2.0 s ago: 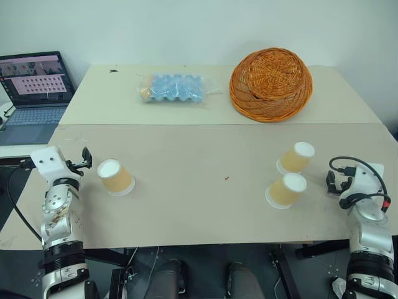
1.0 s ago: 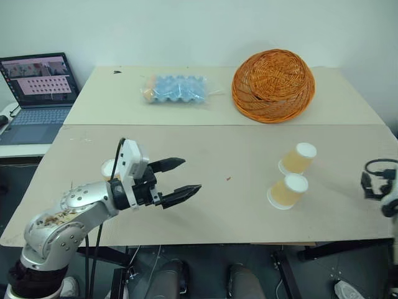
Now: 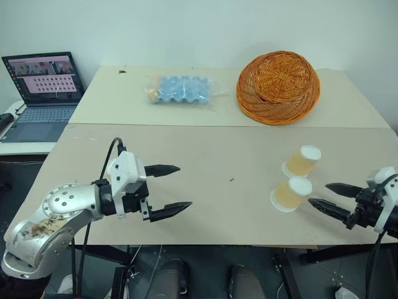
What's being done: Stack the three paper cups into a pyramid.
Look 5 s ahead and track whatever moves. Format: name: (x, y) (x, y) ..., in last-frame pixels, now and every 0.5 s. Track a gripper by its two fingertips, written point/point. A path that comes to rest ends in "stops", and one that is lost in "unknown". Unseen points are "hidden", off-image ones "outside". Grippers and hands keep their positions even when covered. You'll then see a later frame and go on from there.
yellow paper cup: (290, 194) (290, 194) (266, 178) (243, 162) (210, 166) stops
left gripper: (180, 169)/(193, 202) (182, 164)/(195, 197) (181, 165)/(194, 197) (180, 165)/(194, 197) (179, 165)/(192, 197) (176, 164)/(191, 196) (177, 163)/(192, 195) (181, 163)/(195, 194) (184, 159)/(197, 191) (184, 156)/(197, 187) (183, 155)/(196, 186)
right gripper: (308, 199)/(325, 186) (289, 194)/(305, 178) (263, 178)/(276, 161) (237, 162)/(246, 143) (202, 166)/(208, 147) (201, 168)/(205, 151) (205, 170)/(210, 149) (252, 180)/(264, 159) (293, 177)/(315, 168) (290, 161)/(315, 155) (290, 153)/(316, 147)

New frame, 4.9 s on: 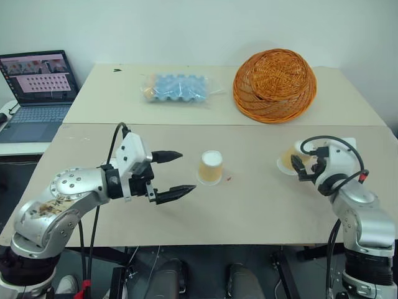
yellow paper cup: (296, 158) (295, 156) (294, 155) (265, 168) (246, 163) (237, 166) (234, 168) stops
left gripper: (183, 154)/(197, 186) (182, 156)/(196, 186) (182, 157)/(195, 187) (183, 157)/(197, 188) (182, 157)/(197, 189) (182, 157)/(197, 188) (181, 156)/(196, 187) (182, 156)/(197, 186) (176, 153)/(193, 181) (114, 141)/(150, 151) (110, 149)/(144, 155)
right gripper: (292, 154)/(317, 149) (285, 146)/(312, 140) (289, 144)/(309, 139) (262, 163)/(275, 148) (242, 161)/(252, 144) (233, 165)/(242, 148) (228, 169)/(237, 149) (236, 176)/(245, 153) (274, 169)/(287, 147) (249, 184)/(252, 149) (248, 183)/(251, 149)

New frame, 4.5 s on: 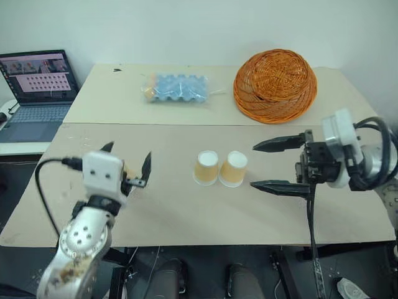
yellow paper cup: (117, 178) (119, 176) (121, 175) (123, 173) (168, 112) (215, 111) (235, 136) (235, 144) (234, 145) stops
left gripper: (114, 141)/(150, 151) (110, 149)/(144, 155) (107, 156)/(138, 159) (104, 159)/(130, 159) (155, 89)/(178, 99) (212, 85)/(227, 102) (241, 111)/(248, 132) (243, 120)/(249, 141) (242, 122)/(247, 143) (239, 123)/(245, 144) (236, 121)/(243, 147)
right gripper: (249, 184)/(252, 149) (248, 183)/(251, 149) (247, 182)/(251, 148) (246, 181)/(251, 148) (249, 174)/(258, 143) (253, 171)/(266, 142) (256, 169)/(273, 141) stops

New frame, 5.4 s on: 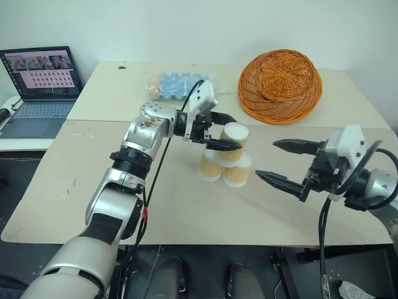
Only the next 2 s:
left gripper: (237, 121)/(242, 147) (236, 120)/(241, 145) (235, 118)/(239, 144) (169, 115)/(187, 127) (104, 112)/(134, 110)
right gripper: (255, 171)/(272, 143) (256, 170)/(273, 143) (256, 171)/(273, 143) (282, 158)/(307, 140) (308, 145)/(341, 136)

